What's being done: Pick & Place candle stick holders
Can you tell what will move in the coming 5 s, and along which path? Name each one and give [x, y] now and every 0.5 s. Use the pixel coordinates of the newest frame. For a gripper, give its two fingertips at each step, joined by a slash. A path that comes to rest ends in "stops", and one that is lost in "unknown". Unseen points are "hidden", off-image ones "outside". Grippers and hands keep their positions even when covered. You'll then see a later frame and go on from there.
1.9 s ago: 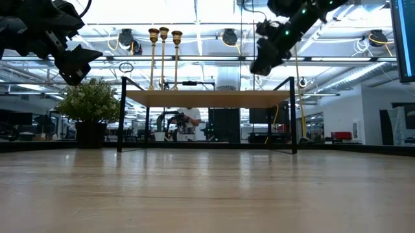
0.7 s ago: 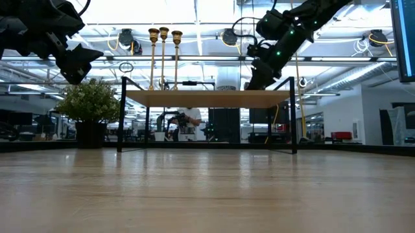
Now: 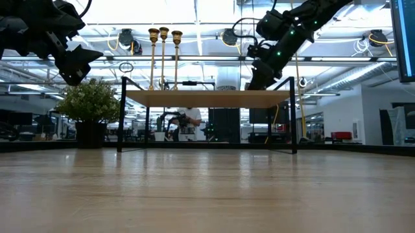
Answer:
robot's right gripper: [247, 93]/[253, 93] [246, 92]/[252, 92] [242, 90]/[247, 89] [243, 91]/[249, 89] [240, 88]/[247, 85] [254, 46]/[261, 51] [360, 44]/[364, 65] outside outside outside outside

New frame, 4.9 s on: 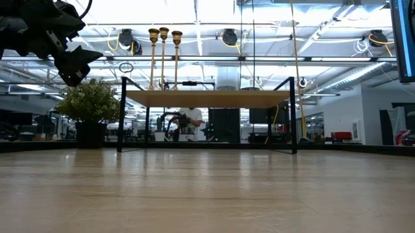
robot's left gripper: [101, 55]/[85, 27] [101, 55]/[85, 27] [101, 55]/[86, 27] [102, 52]/[86, 23] [102, 52]/[86, 23] [102, 52]/[87, 23] [102, 52]/[87, 23] [102, 52]/[87, 23] [103, 53]/[88, 24] [107, 56]/[96, 29] [107, 56]/[96, 29]

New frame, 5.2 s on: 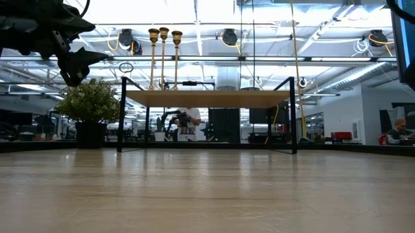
round wooden candle holder: hidden hidden hidden hidden [297, 25] [262, 48] [252, 70] [252, 83] [250, 86] stops
robot's right gripper: outside outside outside outside [310, 47]/[310, 47] [257, 46]/[257, 46] [253, 73]/[253, 73] [250, 87]/[250, 87] [248, 89]/[248, 88] [243, 85]/[242, 83] [253, 46]/[252, 44]

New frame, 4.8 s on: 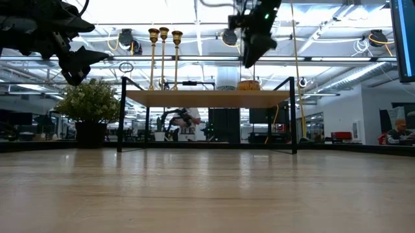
robot's left gripper: [108, 56]/[95, 30] [108, 56]/[96, 30] [108, 56]/[95, 30] [108, 56]/[95, 30] [108, 55]/[95, 30] outside outside [78, 7]/outside [78, 10]/outside [79, 26]/[44, 5] [76, 32]/[39, 13]
robot's right gripper: [247, 68]/[245, 65] [269, 13]/[269, 16] outside/[284, 2] outside outside outside outside [342, 16]/[337, 25] [329, 47]/[326, 55] [317, 64]/[315, 71] [317, 67]/[315, 74]

